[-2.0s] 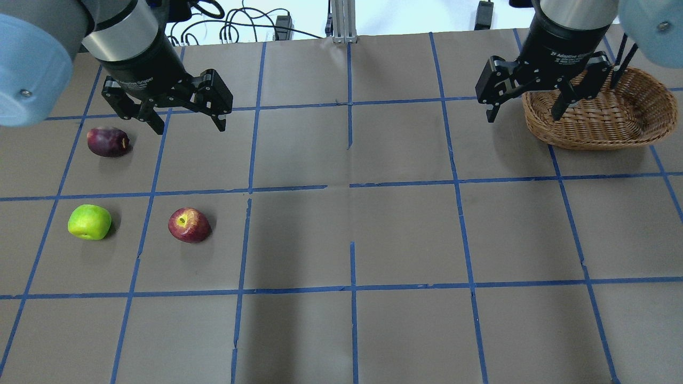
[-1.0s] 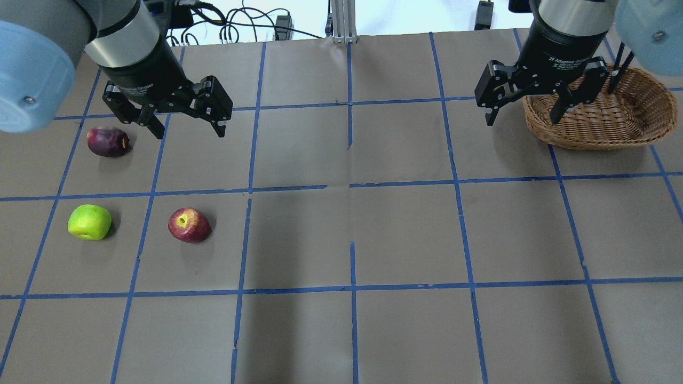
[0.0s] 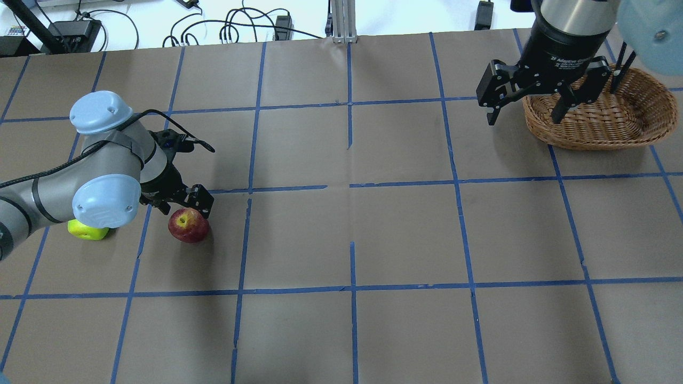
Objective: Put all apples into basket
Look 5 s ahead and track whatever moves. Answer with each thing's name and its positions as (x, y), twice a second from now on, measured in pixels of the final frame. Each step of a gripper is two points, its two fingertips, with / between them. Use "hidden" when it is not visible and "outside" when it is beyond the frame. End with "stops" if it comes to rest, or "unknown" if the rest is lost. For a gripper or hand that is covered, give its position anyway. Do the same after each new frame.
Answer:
red apple: (189, 225) (189, 225) (196, 213) (274, 193) (341, 187) (350, 185) (351, 183) stops
green apple: (90, 222) (90, 222) (90, 222) (90, 222) hidden hidden hidden (90, 222) (90, 222) (91, 223) (100, 212)
robot's left gripper: (170, 209)/(206, 213) (174, 226)/(210, 228) (183, 216)/(214, 213) (274, 190)/(304, 179) (333, 192)/(361, 181) (322, 174)/(358, 161) (228, 146)/(267, 141) (100, 151)/(142, 155) (53, 198)/(91, 203) (70, 223)/(103, 229) (78, 225)/(110, 231)
robot's right gripper: (492, 121)/(551, 120) (492, 121)/(551, 120) (492, 121)/(551, 120) (491, 121)/(551, 120) (491, 121)/(550, 120) (491, 121)/(550, 120) (489, 124)/(548, 123) (467, 131)/(522, 135) (380, 145)/(426, 150) (336, 165)/(376, 173) (336, 175)/(373, 181)

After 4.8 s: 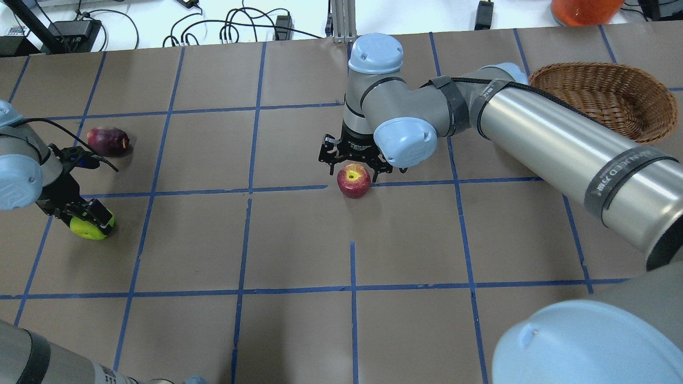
red apple: (353, 180) (354, 180) (355, 180) (422, 140) (515, 101) (597, 96) (633, 104) (632, 107) (630, 109) hidden hidden
green apple: (92, 223) (110, 199) (131, 175) (249, 165) (344, 170) (361, 180) stops
robot's left gripper: (76, 226)/(108, 232) (81, 221)/(110, 225) (119, 181)/(153, 181) (236, 167)/(269, 157) (338, 180)/(370, 170) (343, 187)/(380, 178) (304, 156)/(342, 143) (178, 112)/(216, 107) (102, 103)/(137, 109) (89, 122)/(123, 128) (90, 133)/(123, 139)
robot's right gripper: (334, 172)/(373, 179) (337, 176)/(373, 182) (341, 178)/(371, 183) (382, 139)/(414, 148) (504, 95)/(540, 101) (590, 95)/(627, 95) (613, 106)/(648, 104) (611, 105)/(650, 102) (600, 86)/(642, 81) (492, 89)/(534, 86) (382, 140)/(424, 137)

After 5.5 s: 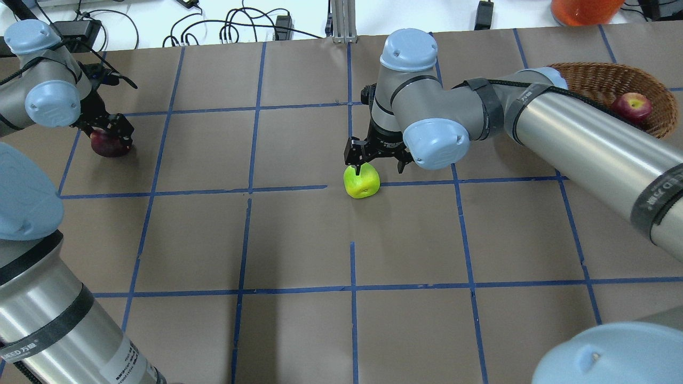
green apple: (362, 180) (362, 180) (364, 181) (376, 174) (440, 137) (555, 84) (569, 94) (584, 104) (597, 112) stops
dark purple-red apple: (110, 141) (113, 140) (158, 144) (225, 154) (293, 171) (353, 193) (355, 191) stops
robot's left gripper: (94, 137)/(127, 143) (96, 134)/(127, 139) (132, 140)/(167, 139) (220, 155)/(260, 150) (300, 173)/(336, 166) (337, 191)/(371, 186) (321, 177)/(361, 171) (265, 164)/(313, 159) (186, 154)/(241, 148) (152, 130)/(209, 125) (151, 135)/(207, 129)
robot's right gripper: (360, 171)/(399, 170) (350, 178)/(388, 178) (346, 183)/(382, 182) (358, 179)/(391, 178) (440, 113)/(476, 114) (548, 88)/(586, 87) (583, 105)/(620, 104) (585, 109)/(625, 108) (560, 92)/(604, 91) (444, 113)/(487, 113) (376, 148)/(418, 154)

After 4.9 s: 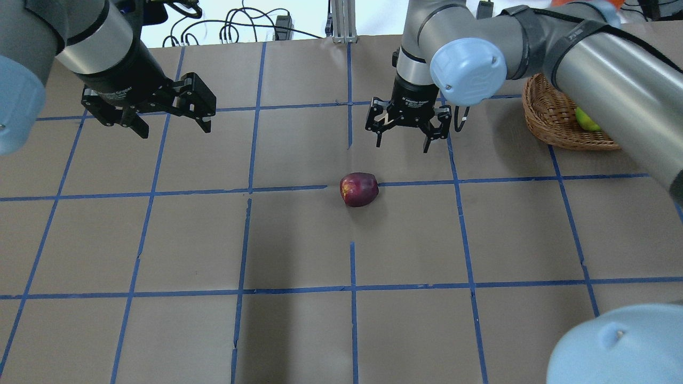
dark purple-red apple: (359, 189) (359, 189) (357, 189) (354, 190) (352, 189) (351, 189) (355, 180) (366, 155) (483, 107) (549, 101) (570, 102)
robot's right gripper: (384, 143)/(426, 148) (355, 164)/(394, 174) (339, 170)/(376, 180) (335, 179)/(372, 189) (336, 185)/(374, 194) (336, 190)/(373, 199) (335, 185)/(368, 194) (349, 155)/(382, 165) (455, 106)/(492, 113) (540, 100)/(579, 104) (551, 102)/(589, 106)

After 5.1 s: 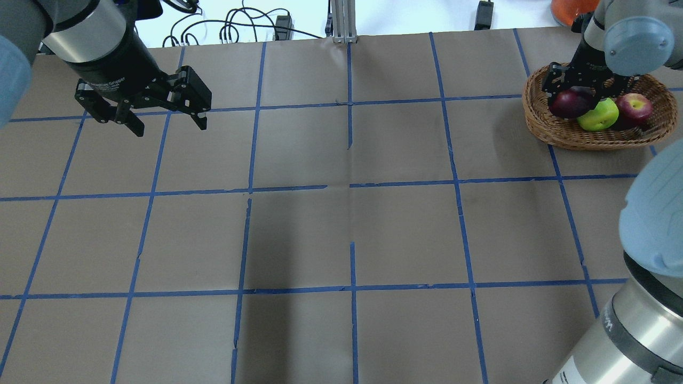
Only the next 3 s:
robot's left gripper: (146, 131)/(203, 125) (145, 131)/(202, 125) (145, 131)/(202, 125) (145, 131)/(202, 125) (141, 113)/(199, 105) (150, 116)/(207, 109) (153, 112)/(210, 106)
robot's right gripper: (552, 103)/(590, 106) (553, 101)/(596, 105) (560, 91)/(609, 95) (519, 100)/(576, 98) (477, 139)/(532, 137) (486, 148)/(543, 148) (488, 149)/(547, 148)

